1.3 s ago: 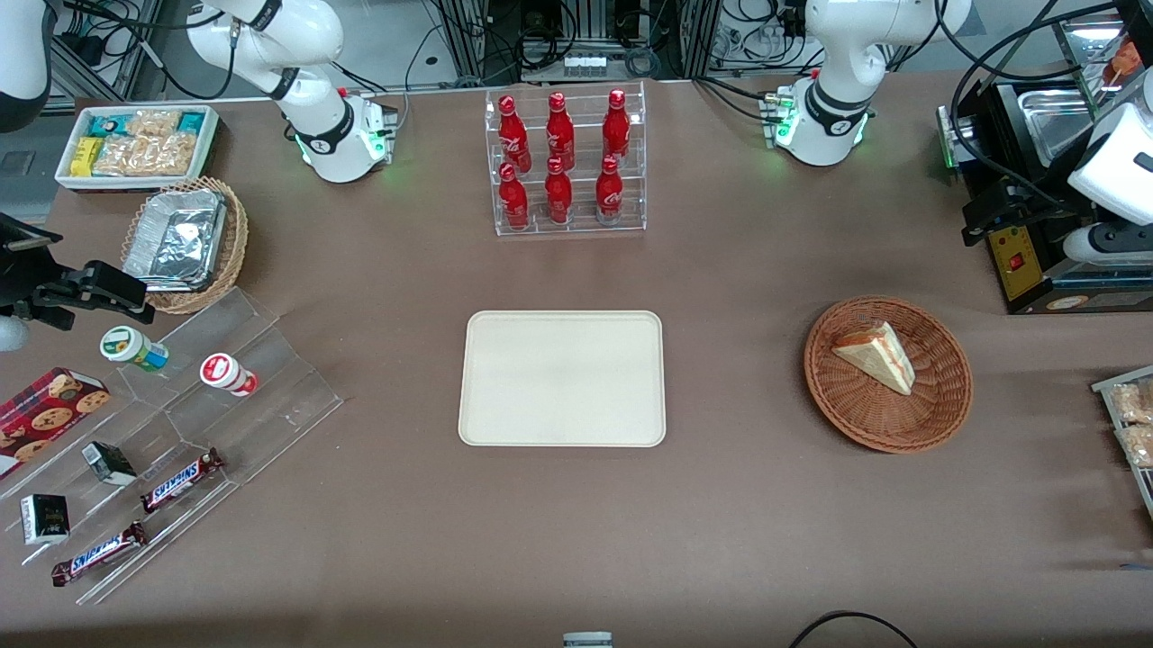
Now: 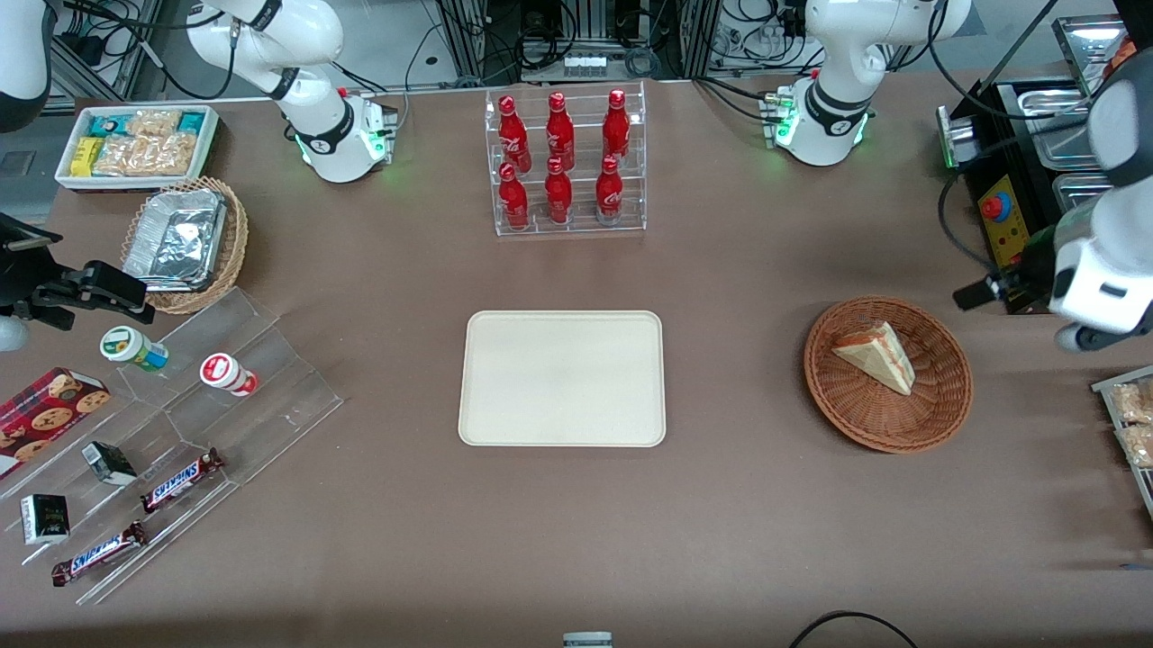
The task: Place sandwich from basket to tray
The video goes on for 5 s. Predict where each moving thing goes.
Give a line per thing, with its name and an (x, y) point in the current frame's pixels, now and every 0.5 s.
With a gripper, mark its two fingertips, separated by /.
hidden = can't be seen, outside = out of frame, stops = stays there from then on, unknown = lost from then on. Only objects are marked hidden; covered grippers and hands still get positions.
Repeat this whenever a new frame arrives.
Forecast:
triangular sandwich: (877, 356) (877, 356) (877, 356) (877, 356) (877, 356) (877, 354) (850, 353) (755, 368) (686, 377) (652, 378) (618, 380)
gripper: (961, 299)/(1021, 273) (933, 342)/(975, 307) (897, 358)/(923, 318) (884, 365)/(907, 327) (872, 371)/(892, 335) (866, 367)/(877, 347) (859, 360)/(870, 346) (730, 366)/(745, 359) (670, 360)/(683, 358) (624, 359)/(637, 359) (615, 369)/(631, 369)

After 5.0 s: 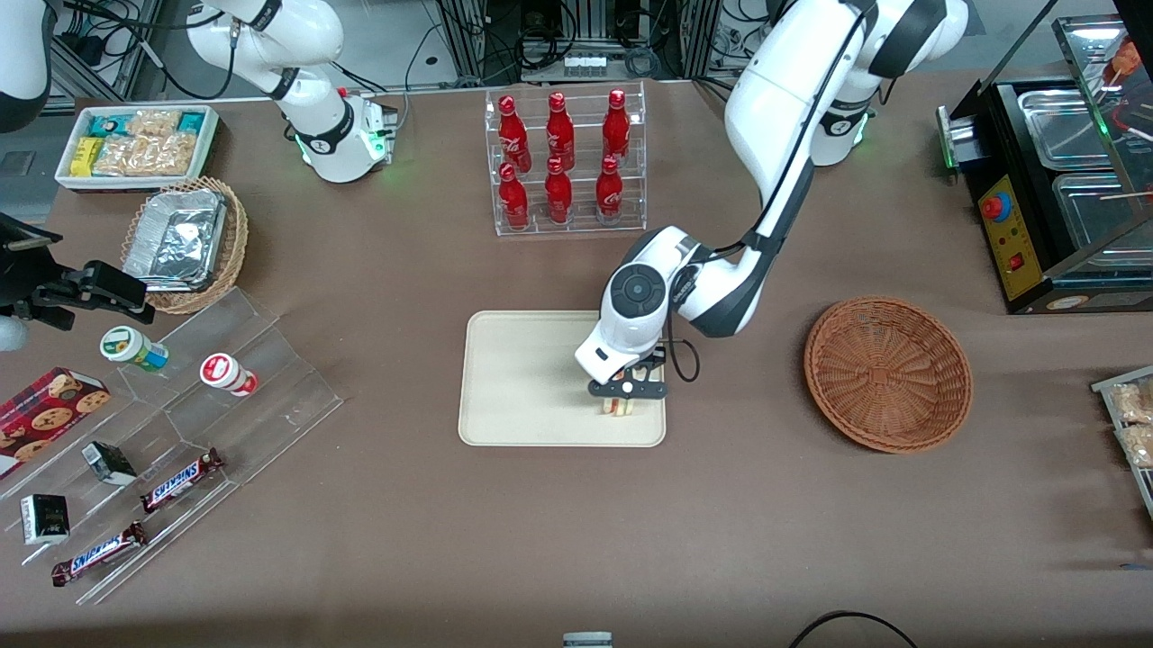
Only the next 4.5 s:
gripper: (615, 369)/(631, 369) (605, 369)/(633, 370) (594, 373)/(641, 371) (671, 375)/(727, 363) (791, 360)/(852, 346) (887, 324)/(953, 314) (954, 285)/(1023, 276) (950, 266)/(1022, 258) (947, 254)/(1022, 248) (940, 262)/(1014, 255)

